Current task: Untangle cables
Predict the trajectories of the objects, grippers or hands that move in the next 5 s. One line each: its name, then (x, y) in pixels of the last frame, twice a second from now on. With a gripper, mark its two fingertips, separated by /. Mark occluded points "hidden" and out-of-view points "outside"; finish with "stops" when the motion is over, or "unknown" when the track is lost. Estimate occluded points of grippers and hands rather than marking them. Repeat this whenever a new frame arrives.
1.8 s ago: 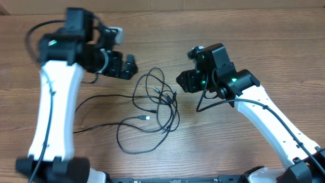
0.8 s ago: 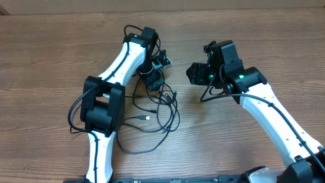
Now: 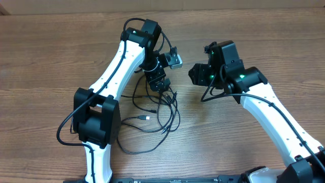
long black cable: (127, 108) (127, 108) (129, 106) (132, 104) (135, 102) (140, 100) (142, 101) (143, 101) stops
medium black USB cable: (150, 121) (150, 121) (150, 118) (150, 115) (151, 112) (158, 103) (161, 102) (165, 99) (169, 98) (172, 99) (174, 100)
short black USB cable: (154, 93) (154, 93) (153, 89) (153, 86) (152, 82) (152, 69) (154, 71) (156, 69) (158, 70) (161, 73) (162, 75)
robot's left gripper: (159, 71)/(167, 90) (163, 75)/(168, 95) (164, 84)/(168, 100) (166, 89)/(166, 90) (159, 62)/(159, 62) (159, 55)/(159, 55) (178, 60)/(178, 60) (179, 60)/(179, 60) (171, 55)/(171, 55) (173, 52)/(173, 52) (140, 34)/(140, 34)
robot's right gripper: (191, 73)/(203, 74) (201, 68)/(214, 71) (201, 68)/(214, 70) (202, 68)/(213, 70) (196, 71)/(204, 72) (178, 68)/(183, 66) (169, 66)/(173, 62) (169, 60)/(174, 56) (169, 53)/(174, 49) (171, 60)/(172, 59) (168, 66)/(169, 66)

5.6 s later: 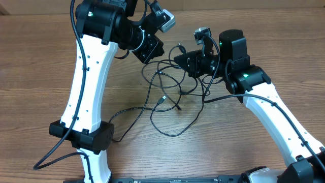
medium black USB cable: (177, 102) (176, 106) (176, 108) (176, 109) (176, 109) (175, 108) (175, 106) (176, 103) (173, 101) (172, 97) (168, 100)
short black USB cable: (164, 77) (165, 86) (162, 91) (162, 94) (164, 93) (164, 89) (164, 85) (161, 76) (158, 73) (158, 79) (156, 100)
robot's left gripper: (161, 54)/(161, 54) (169, 56)/(170, 58) (160, 50)/(168, 65) (164, 55)/(168, 62) (165, 55)/(168, 62) (162, 55)/(165, 60) (168, 57)/(168, 57) (157, 50)/(157, 50) (165, 49)/(165, 49) (164, 51)/(164, 51) (153, 54)/(153, 54)
robot's right gripper: (176, 59)/(177, 59) (174, 69)/(174, 69) (168, 73)/(168, 73) (170, 80)/(170, 80) (168, 80)/(168, 80) (167, 78)/(167, 78) (166, 75)/(166, 75) (169, 68)/(177, 62) (173, 69)/(190, 64) (181, 70)/(202, 70) (187, 77)/(209, 77)

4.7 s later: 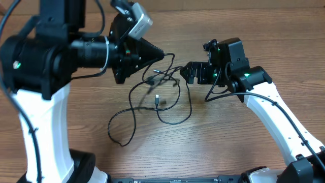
medium black USB cable: (172, 96) (165, 102) (162, 105) (162, 105) (162, 105) (162, 105) (162, 105) (162, 104) (166, 101) (174, 94) (179, 90)
short black USB cable: (157, 81) (152, 108) (148, 115) (148, 115) (148, 115) (148, 115) (151, 114) (155, 111) (167, 102) (205, 86) (241, 76)
robot's left gripper: (162, 55)/(162, 55) (140, 47)/(140, 48) (99, 41)/(132, 54) (110, 44)/(139, 54) (94, 43)/(122, 45) (98, 50)/(123, 50) (101, 53)/(125, 53) stops
robot's right gripper: (182, 72)/(203, 72) (188, 77)/(211, 78) (188, 77)/(211, 78) (177, 82)/(196, 84) (164, 97)/(186, 101) (153, 109)/(176, 114) (152, 113)/(166, 116) (156, 119)/(156, 119) (161, 87)/(161, 87) (227, 21)/(227, 21) (244, 13)/(244, 13)

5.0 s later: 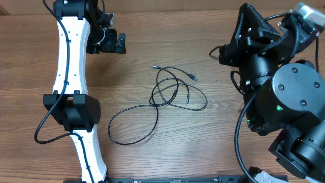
short black USB cable: (241, 76) (237, 66) (230, 51) (221, 46) (218, 43) (214, 40) (205, 36) (203, 34) (204, 32) (205, 28) (212, 23)
robot's left gripper: (101, 53)/(125, 53) (101, 53)/(125, 53) (101, 53)/(125, 53) (101, 53)/(125, 53) (101, 53)/(125, 53) (135, 40)/(150, 34) (148, 38)/(163, 41) (160, 38)/(176, 52) (167, 26)/(181, 42) (181, 20)/(185, 26) (174, 16)/(180, 24)
robot's right gripper: (244, 13)/(244, 13) (251, 14)/(251, 14) (230, 10)/(230, 10) (230, 12)/(230, 12) (226, 14)/(226, 14) (225, 5)/(225, 5) outside outside outside outside outside

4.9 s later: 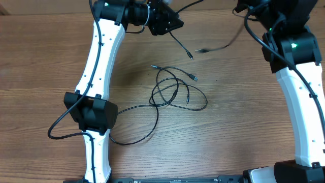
short black USB cable: (209, 23) (222, 21) (221, 21) (221, 19) (215, 16) (205, 13) (191, 13) (153, 28) (144, 31) (135, 29) (132, 28)
robot's left gripper: (176, 17)/(181, 23) (171, 14)/(180, 25) (172, 13)/(183, 28) (185, 8)/(195, 27) (190, 13)/(193, 19) (186, 16)/(187, 16) (152, 9)/(152, 10) (147, 10)/(147, 11) (136, 18)/(136, 18) (111, 32)/(111, 32) (103, 34)/(103, 34)
robot's right gripper: outside outside outside outside outside outside outside outside/(229, 12) (184, 29)/(205, 36) (156, 48)/(178, 51) (150, 51)/(170, 54)

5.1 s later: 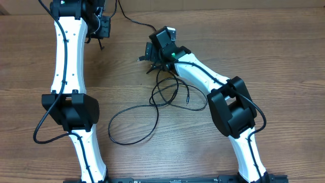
robot's left gripper: (103, 34)/(104, 34) (104, 34)/(105, 34) (104, 33)/(105, 33) (108, 33)/(109, 33) (113, 34)/(114, 34) (113, 33)/(114, 33) (113, 32)/(114, 33) (113, 32)/(114, 33) (113, 32)/(114, 32) (113, 32)/(114, 32) (106, 31)/(106, 31)
robot's right gripper: (150, 49)/(170, 52) (151, 50)/(169, 53) (157, 51)/(175, 54) (185, 48)/(196, 51) (193, 49)/(194, 49) (175, 45)/(190, 50) (146, 53)/(165, 57) (154, 50)/(172, 54) (159, 50)/(173, 53) (158, 50)/(175, 53) (142, 49)/(160, 52)

